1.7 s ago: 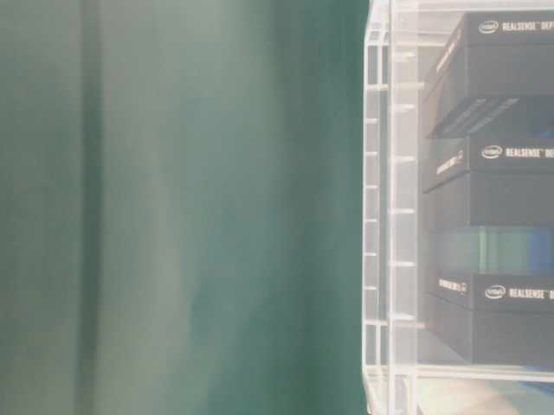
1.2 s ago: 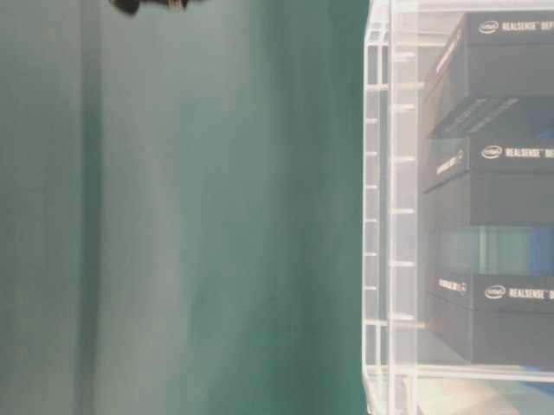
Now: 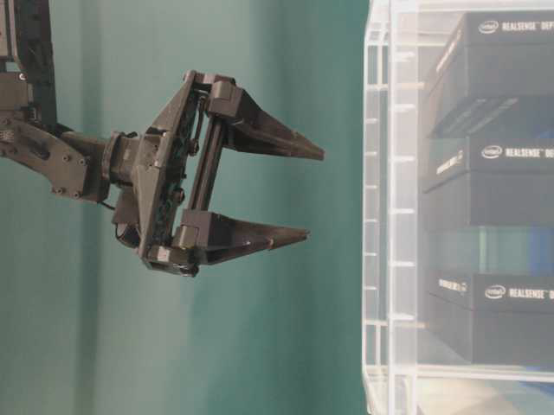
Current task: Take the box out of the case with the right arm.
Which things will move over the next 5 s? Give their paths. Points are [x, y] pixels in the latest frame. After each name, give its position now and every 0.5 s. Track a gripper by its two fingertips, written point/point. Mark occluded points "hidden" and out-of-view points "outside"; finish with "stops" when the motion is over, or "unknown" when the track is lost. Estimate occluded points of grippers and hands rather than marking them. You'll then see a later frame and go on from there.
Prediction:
black RealSense box: [495, 183] [495, 183] [495, 183] [495, 183] [495, 183] [495, 183] [495, 183] [494, 182] [466, 181] [347, 189] [226, 193]
black robot gripper: [323, 156]/[308, 234] [323, 156]/[308, 234] [324, 156]/[309, 234] [324, 156]/[309, 234] [336, 158]/[325, 236] [397, 155]/[389, 236] [493, 154]/[489, 237] [518, 157]/[515, 237] [482, 165]/[477, 230] [367, 167]/[362, 236] [242, 164]/[236, 234]

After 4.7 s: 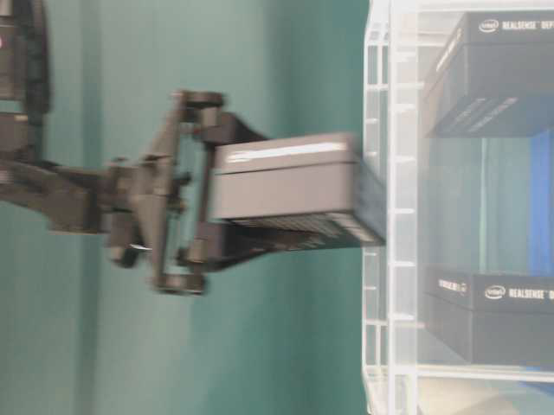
black RealSense box: [297, 193] [216, 193] [199, 192] [198, 191] [198, 191] [198, 191] [198, 191] [198, 191] [165, 151] [132, 112] [125, 102]
black robot gripper: [319, 168]/[313, 238] [233, 164]/[227, 234] [216, 162]/[211, 234] [216, 161]/[211, 233] [216, 161]/[211, 233] [216, 161]/[211, 233] [216, 161]/[211, 233] [216, 160]/[211, 232] [183, 118]/[176, 213] [150, 77]/[140, 194] [140, 63]/[131, 185]

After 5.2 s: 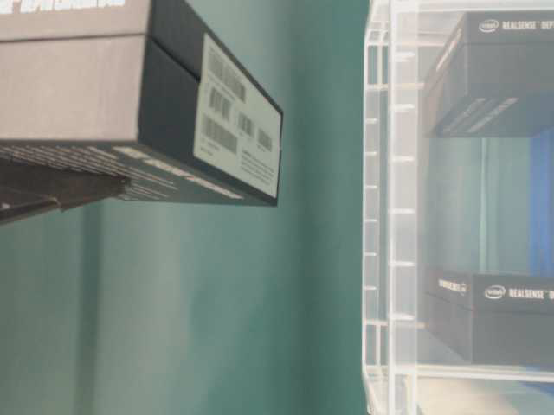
black RealSense box: [124, 100] [167, 108] [407, 128] hidden hidden hidden hidden hidden hidden hidden hidden
black robot gripper: [138, 61]/[129, 183] [224, 68]/[218, 200] [410, 81]/[416, 229] outside outside outside [465, 52]/[452, 220] [352, 44]/[339, 204] [336, 34]/[321, 193] outside outside

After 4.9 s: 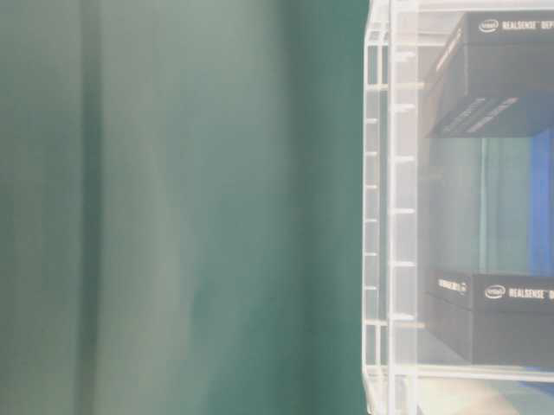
black robot gripper: outside outside outside outside outside outside [323, 0]/[310, 45] [327, 116]/[310, 193] [332, 250]/[311, 331] [337, 254]/[316, 337] [342, 259]/[320, 342]

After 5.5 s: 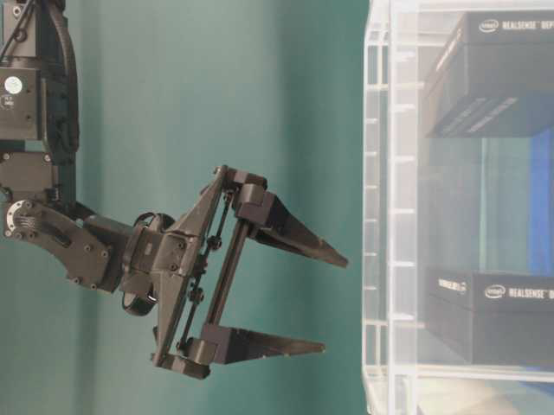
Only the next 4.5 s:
black RealSense box: [494, 316] [494, 316] [494, 316] [494, 316] [494, 316] [494, 316] [494, 313] [493, 308] [483, 301] [428, 306]
black robot gripper: [347, 263]/[325, 348] [347, 263]/[325, 348] [347, 263]/[325, 348] [361, 262]/[339, 348] [417, 260]/[402, 348] [472, 257]/[459, 349] [503, 259]/[479, 350] [516, 262]/[487, 348] [500, 263]/[478, 340] [423, 265]/[407, 338]

